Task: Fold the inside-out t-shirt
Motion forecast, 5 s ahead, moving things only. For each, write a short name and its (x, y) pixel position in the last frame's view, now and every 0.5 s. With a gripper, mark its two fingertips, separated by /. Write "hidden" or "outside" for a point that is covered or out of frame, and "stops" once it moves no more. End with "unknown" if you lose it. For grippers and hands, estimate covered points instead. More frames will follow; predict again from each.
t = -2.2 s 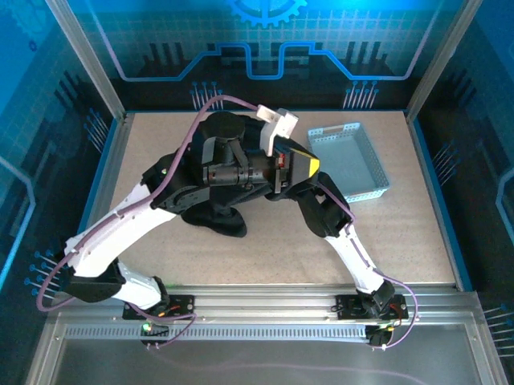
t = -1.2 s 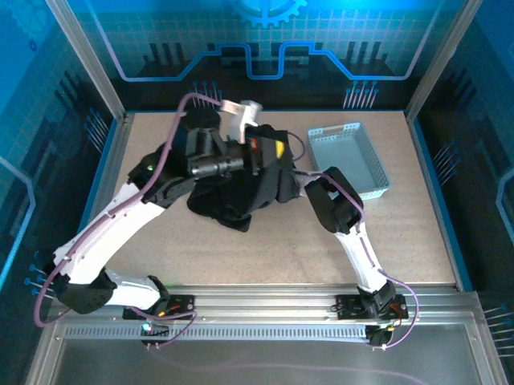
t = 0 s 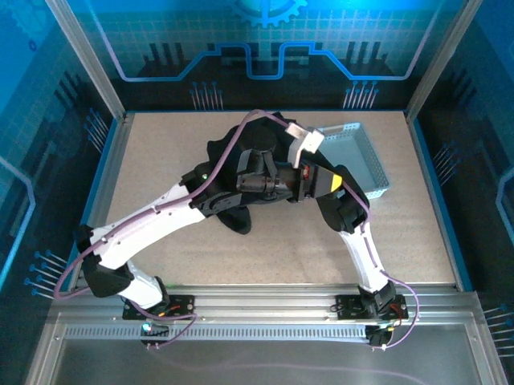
black t-shirt: (260, 168) (257, 174) (253, 178) (253, 178) (252, 178) (249, 183) (247, 192) (245, 208) (255, 199) (262, 197) (261, 200)
robot's left gripper: (340, 181)/(341, 181) (305, 158)/(305, 159) (296, 157)/(297, 157) (337, 175)/(337, 175) (324, 184)/(325, 184) (270, 155)/(270, 155) (183, 147)/(183, 147) (190, 173)/(191, 173) (198, 197)/(199, 196) (194, 193)/(201, 189) (231, 179)/(250, 182)
robot's right gripper: (209, 149)/(222, 155) (221, 163)/(223, 164) (220, 162)/(229, 166) (212, 153)/(225, 158) (204, 183)/(221, 181) (225, 188)/(227, 187) (248, 198)/(249, 197) (250, 198)/(251, 197) (257, 182)/(258, 181) (273, 159)/(274, 159) (256, 161)/(257, 161)

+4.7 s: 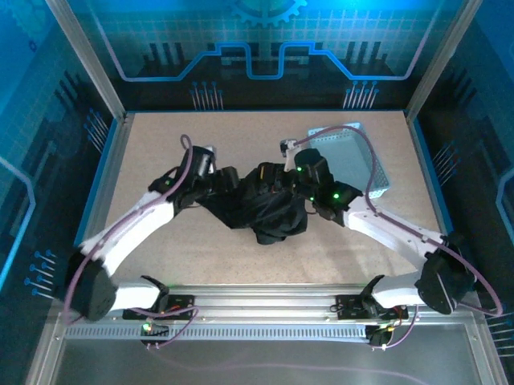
black t-shirt: (262, 204) (260, 197) (259, 190) (268, 181) (281, 175) (278, 192) (277, 203) (278, 208) (276, 205) (260, 207) (241, 211)
robot's left gripper: (213, 181)/(232, 176) (237, 191)/(257, 196) (254, 202)/(262, 205) (238, 220)/(243, 221) (207, 234)/(227, 237) (225, 176)/(252, 180) (234, 193)/(255, 193) (235, 194)/(259, 187) (258, 183)/(259, 183) (185, 117)/(185, 117) (238, 231)/(243, 230)
robot's right gripper: (263, 169)/(264, 169) (257, 159)/(258, 159) (262, 151)/(263, 151) (296, 127)/(297, 128) (298, 107)/(299, 107) (254, 136)/(255, 136) (313, 212)/(315, 212) (331, 237)/(332, 238) (327, 225)/(328, 226) (305, 149)/(306, 149) (317, 225)/(325, 227)

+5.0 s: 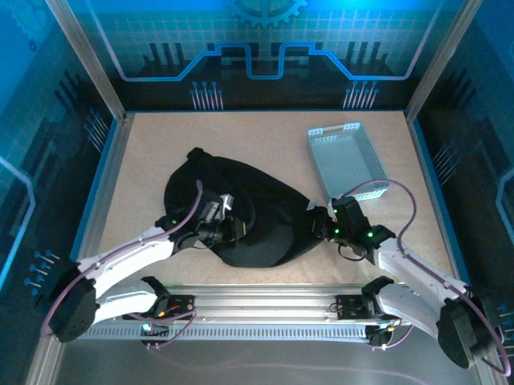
robot's left gripper: (239, 230)/(243, 229) (229, 221)/(246, 217) (242, 220)/(250, 218) (230, 218)/(231, 218) (226, 203)/(227, 203) (222, 240)/(222, 239) (217, 247)/(217, 247) (206, 214)/(207, 214) (212, 228)/(215, 226) (213, 226)/(229, 219) (254, 198)/(270, 197)
robot's right gripper: (317, 225)/(324, 227) (292, 208)/(311, 208) (264, 221)/(280, 219) (267, 219)/(268, 219) (285, 217)/(285, 216) (282, 232)/(299, 227) (276, 221)/(291, 219) (290, 181)/(290, 181) (307, 193)/(307, 193) (321, 244)/(322, 244) (321, 249)/(321, 249)

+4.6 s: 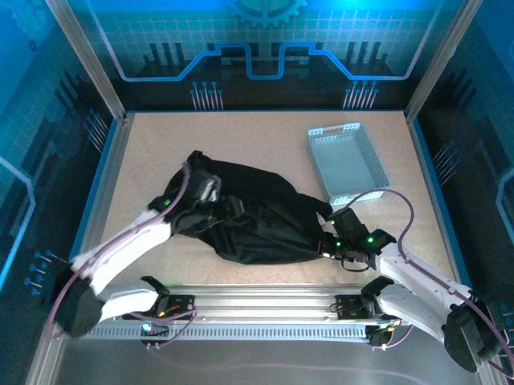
robot's left gripper: (222, 216)/(239, 210) (254, 200)/(269, 200) (256, 205)/(258, 205) (253, 199)/(253, 199) (233, 251)/(233, 251) (232, 243)/(233, 243) (231, 239)/(231, 239) (230, 239)/(230, 239) (230, 239)/(230, 239) (229, 239)/(230, 239) (227, 233)/(227, 232)
robot's right gripper: (322, 248)/(323, 248) (321, 248)/(321, 248) (321, 248)/(321, 248) (321, 245)/(322, 245) (304, 221)/(322, 221) (259, 236)/(271, 230) (259, 237)/(270, 232) (260, 240)/(272, 233) (255, 233)/(264, 228) (263, 227)/(264, 226) (277, 227)/(278, 226)

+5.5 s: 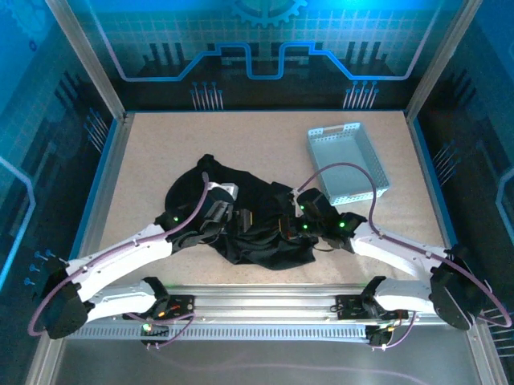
robot's left gripper: (234, 217)/(247, 218) (243, 236)/(253, 240) (242, 233)/(251, 236) (239, 237)/(249, 241) (240, 237)/(245, 239) (243, 232)/(243, 232) (241, 228)/(241, 228) (241, 226)/(241, 226) (240, 222)/(240, 222) (232, 216)/(232, 216) (219, 223)/(231, 223)
robot's right gripper: (282, 223)/(282, 223) (276, 219)/(276, 219) (276, 220)/(276, 220) (276, 221)/(276, 221) (276, 221)/(276, 221) (277, 220)/(278, 220) (285, 219)/(285, 219) (267, 226)/(277, 220) (264, 229)/(270, 225) (274, 206)/(274, 206) (269, 214)/(269, 214)

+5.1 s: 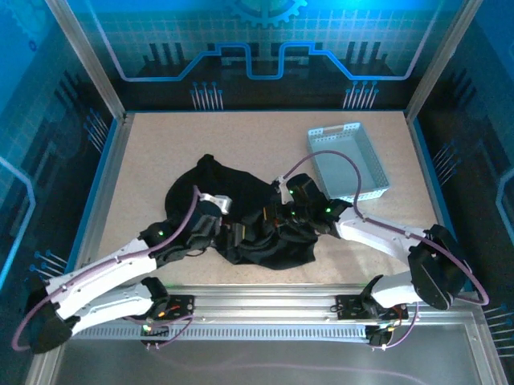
robot's left gripper: (226, 227)/(240, 230) (238, 239)/(252, 242) (241, 243)/(254, 241) (243, 241)/(253, 236) (243, 231)/(244, 230) (244, 222)/(244, 222) (245, 216)/(246, 216) (246, 214)/(246, 214) (247, 215)/(247, 215) (244, 215)/(249, 211) (235, 225)/(253, 224)
robot's right gripper: (266, 212)/(266, 212) (264, 210)/(264, 210) (265, 210)/(265, 210) (262, 212)/(263, 212) (262, 214)/(263, 214) (265, 216)/(265, 216) (276, 213)/(277, 212) (261, 223)/(272, 214) (250, 227)/(259, 218) (256, 214)/(257, 214) (264, 188)/(265, 188)

